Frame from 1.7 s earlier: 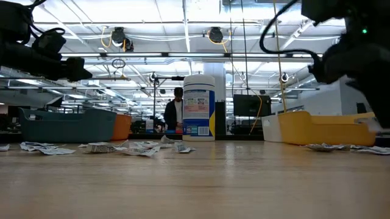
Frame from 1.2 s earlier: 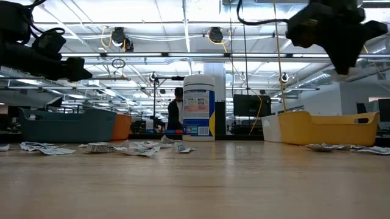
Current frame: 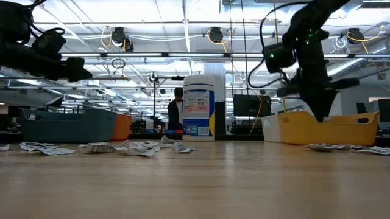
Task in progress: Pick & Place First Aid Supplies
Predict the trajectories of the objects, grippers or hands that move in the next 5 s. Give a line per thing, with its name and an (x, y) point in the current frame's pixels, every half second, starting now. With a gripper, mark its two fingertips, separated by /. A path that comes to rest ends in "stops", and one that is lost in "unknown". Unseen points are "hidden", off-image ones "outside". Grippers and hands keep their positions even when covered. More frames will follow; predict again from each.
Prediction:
crumpled paper packet: (324, 147) (324, 147) (324, 147) (324, 147) (324, 147) (325, 148) (328, 146) (328, 137) (326, 125) (324, 113) (320, 119)
robot's right gripper: (323, 114)/(324, 114) (314, 118)/(323, 116) (307, 105)/(322, 103) (309, 100)/(322, 99) (309, 108)/(319, 109) (323, 139)/(330, 136) (326, 148)/(329, 146) (321, 119)/(321, 119) (314, 100)/(315, 100) (327, 103)/(328, 103) (324, 113)/(325, 113)

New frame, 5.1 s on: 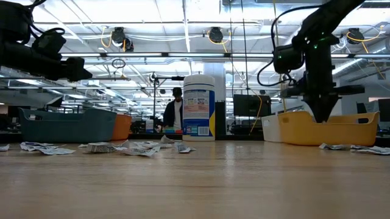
crumpled paper packet: (372, 150) (372, 150) (372, 150) (372, 150) (372, 150) (372, 151) (373, 151) (371, 142) (365, 118) (350, 103) (333, 109)
robot's right gripper: (323, 116)/(323, 116) (318, 117)/(332, 115) (327, 104)/(343, 104) (335, 101)/(353, 101) (349, 100)/(368, 100) (357, 128)/(372, 126) (355, 146)/(372, 146) (371, 150)/(372, 149) (354, 108)/(355, 108) (343, 99)/(343, 99) (328, 103)/(328, 103)

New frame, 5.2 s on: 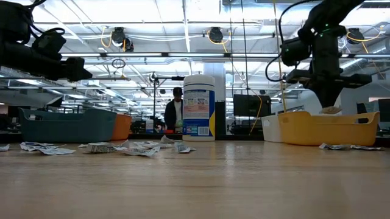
crumpled paper packet: hidden hidden hidden hidden hidden hidden hidden hidden hidden (366, 120) (352, 119)
robot's right gripper: (328, 105)/(329, 105) (331, 116)/(331, 116) (325, 114)/(335, 112) (330, 102)/(339, 102) (365, 92)/(364, 95) outside outside outside outside (364, 112)/(364, 112) (334, 108)/(335, 108)

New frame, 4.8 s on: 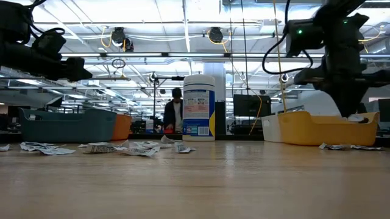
crumpled paper packet: hidden hidden hidden hidden hidden hidden hidden hidden (388, 145) (376, 134) (358, 116)
robot's right gripper: (346, 111)/(347, 111) (333, 108)/(333, 108) (330, 113)/(330, 113) (317, 111)/(328, 110) (322, 95)/(332, 96) (363, 85)/(365, 87) outside/(389, 115) outside outside (362, 115)/(362, 115) (346, 103)/(346, 103)

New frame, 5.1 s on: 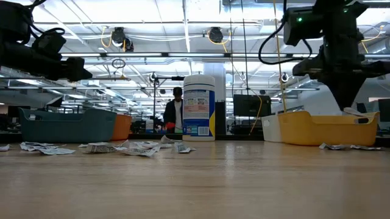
crumpled paper packet: (354, 113) (333, 113) (332, 121) hidden hidden hidden hidden hidden hidden hidden hidden
crumpled paper packet: (366, 147) (366, 147) (366, 147) (366, 147) (366, 147) (366, 147) (365, 147) (363, 146) (352, 132) (341, 119) (330, 105)
robot's right gripper: (343, 103)/(343, 103) (328, 103)/(328, 103) (329, 109)/(329, 109) (324, 115)/(331, 113) (320, 103)/(334, 103) (332, 105)/(346, 104) (364, 125)/(377, 123) (369, 141)/(380, 139) (368, 138)/(368, 138) (362, 105)/(362, 105) (338, 100)/(338, 100)

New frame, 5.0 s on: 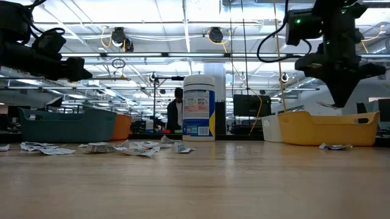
crumpled paper packet: (335, 147) (335, 147) (335, 147) (335, 147) (335, 147) (335, 147) (335, 147) (338, 141) (342, 132) (347, 123) (348, 114)
robot's right gripper: (338, 100)/(338, 100) (317, 97)/(317, 97) (310, 113)/(310, 113) (304, 121)/(306, 121) (306, 107)/(313, 108) (322, 97)/(321, 99) (335, 107)/(329, 108) (340, 138)/(332, 135) (340, 143)/(338, 142) (343, 120)/(344, 120) (355, 107)/(358, 107)

